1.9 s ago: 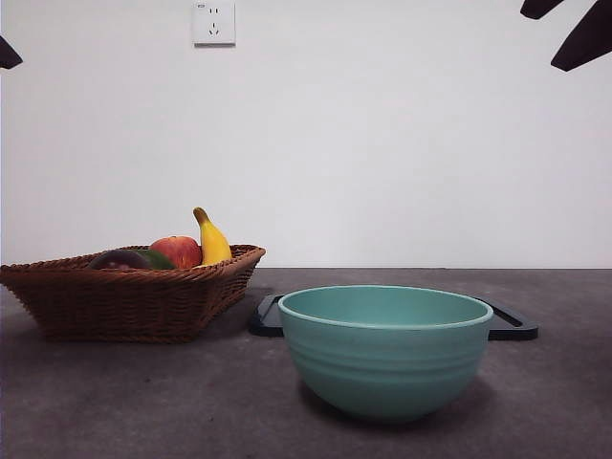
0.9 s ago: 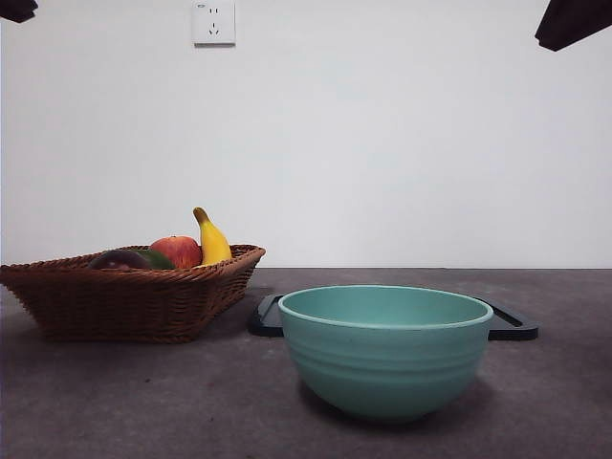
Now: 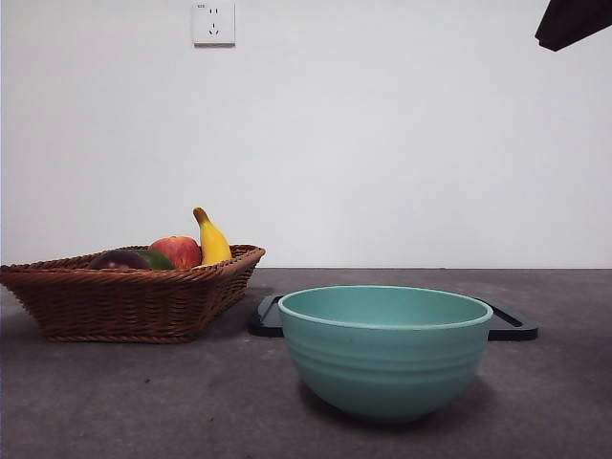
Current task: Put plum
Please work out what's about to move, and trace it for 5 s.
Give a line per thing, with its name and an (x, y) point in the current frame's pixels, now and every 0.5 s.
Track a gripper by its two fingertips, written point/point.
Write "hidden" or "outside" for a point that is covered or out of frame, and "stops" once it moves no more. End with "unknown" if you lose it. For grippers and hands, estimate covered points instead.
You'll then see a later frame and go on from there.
right gripper: (545, 46)/(538, 37) (545, 46)/(538, 37) (545, 46)/(538, 38) (545, 47)/(538, 38) (545, 47)/(538, 38) (545, 47)/(538, 38) (559, 36)/(552, 28) (590, 12)/(582, 4) outside outside outside

